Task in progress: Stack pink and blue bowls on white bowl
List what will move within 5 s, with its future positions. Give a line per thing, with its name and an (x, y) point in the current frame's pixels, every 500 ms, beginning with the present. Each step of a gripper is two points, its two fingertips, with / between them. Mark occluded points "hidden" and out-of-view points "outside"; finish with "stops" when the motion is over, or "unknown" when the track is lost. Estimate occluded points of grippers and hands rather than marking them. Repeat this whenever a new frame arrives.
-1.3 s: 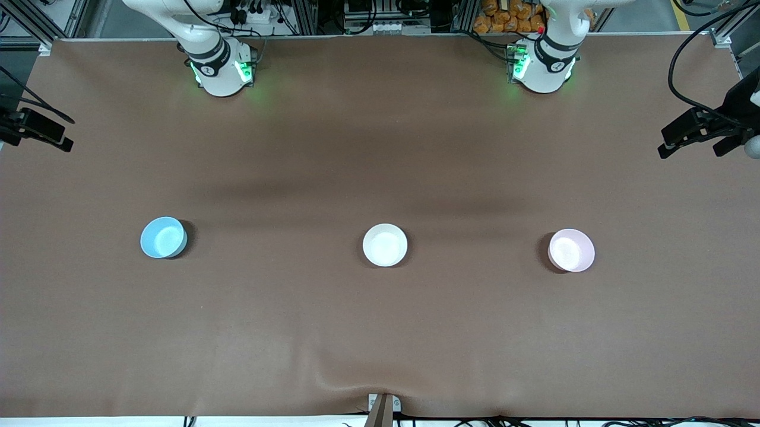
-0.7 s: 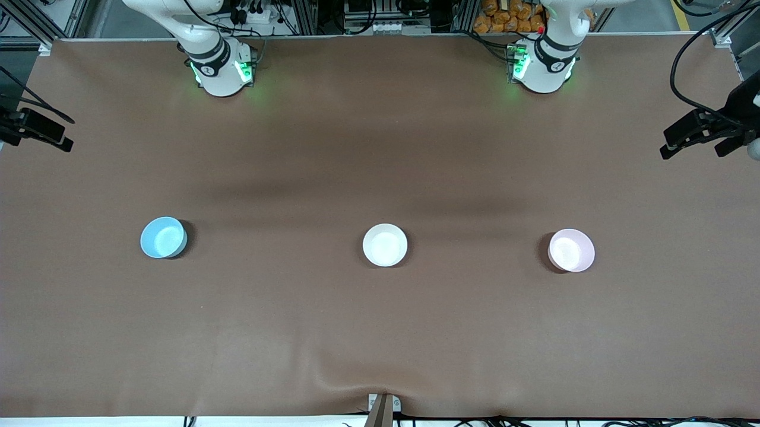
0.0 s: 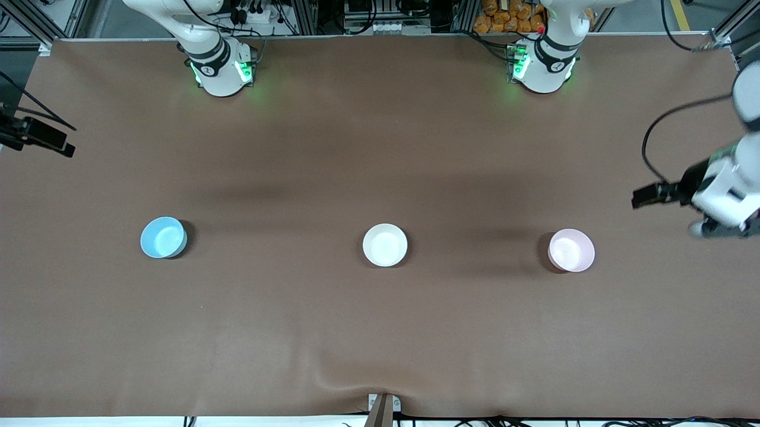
pink bowl: (571, 250) (571, 250) (571, 250) (571, 250) (571, 250) (569, 252) (548, 255) (510, 256) (465, 251) (422, 241) (389, 235)
blue bowl: (164, 237) (164, 237) (164, 237) (164, 237) (164, 237) (164, 237) (158, 236) (144, 231) (139, 223) (153, 216) (171, 211)
robot's left gripper: (635, 204)/(678, 201) (614, 243)/(651, 243) (591, 254)/(624, 254) (582, 253)/(606, 254) (588, 252)/(596, 253) (592, 253)/(592, 253) (575, 257)/(575, 257) (532, 257)/(532, 257) (487, 250)/(488, 250) (439, 236)/(440, 236) (410, 231)/(410, 231)
robot's right gripper: (25, 146)/(71, 152) (47, 172)/(88, 179) (81, 203)/(115, 209) (109, 226)/(139, 232) (126, 229)/(155, 235) (139, 229)/(155, 232) (147, 232)/(148, 232) (123, 227)/(124, 228) (119, 214)/(120, 214) (121, 207)/(122, 207) (154, 202)/(155, 202)

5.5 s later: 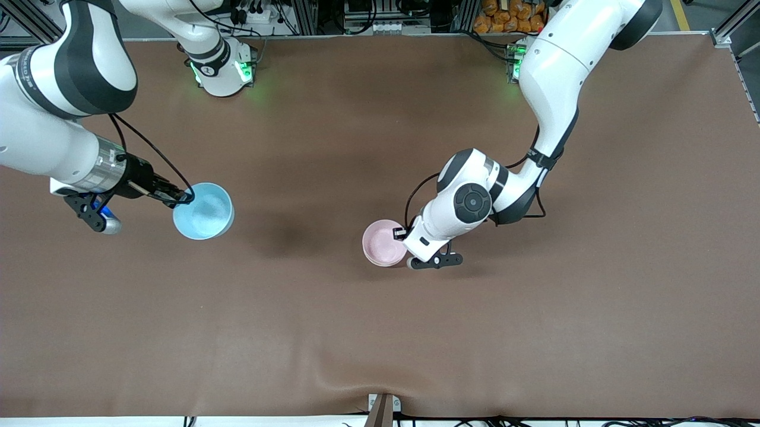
blue bowl: (203, 211) (216, 210) (234, 207) (275, 202) (331, 211) (350, 223) (369, 234) (384, 243) stops
robot's left gripper: (405, 238)/(406, 238) (405, 242)/(405, 242) (393, 251)/(415, 249) (453, 260)/(491, 258) (547, 266)/(595, 273) (601, 214)/(646, 216) (611, 174)/(657, 172) stops
robot's right gripper: (188, 198)/(189, 199) (204, 196)/(205, 197) (221, 192)/(222, 193) (262, 187)/(263, 188) (322, 198)/(323, 199) (359, 218)/(360, 219) (362, 232)/(363, 232) (370, 227)/(371, 228) (372, 228)/(373, 229) (359, 221)/(376, 236) (265, 216)/(297, 232)

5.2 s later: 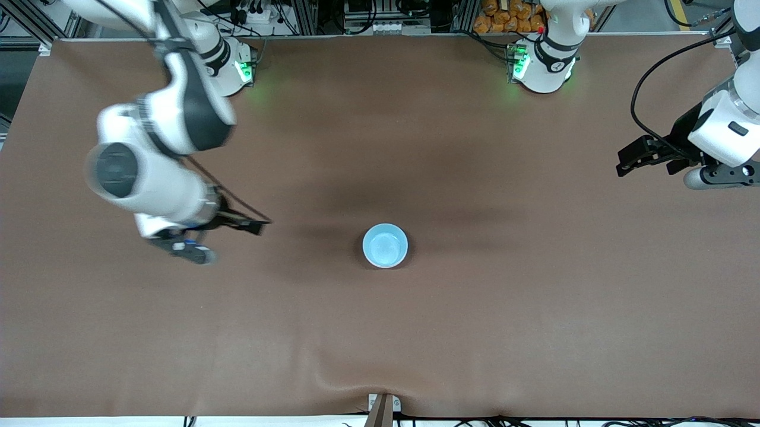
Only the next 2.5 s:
robot's right gripper: (224, 216)/(259, 229) (120, 210)/(157, 218) (54, 175)/(97, 176) (40, 158)/(88, 158) (46, 148)/(90, 150) (45, 148)/(89, 150)

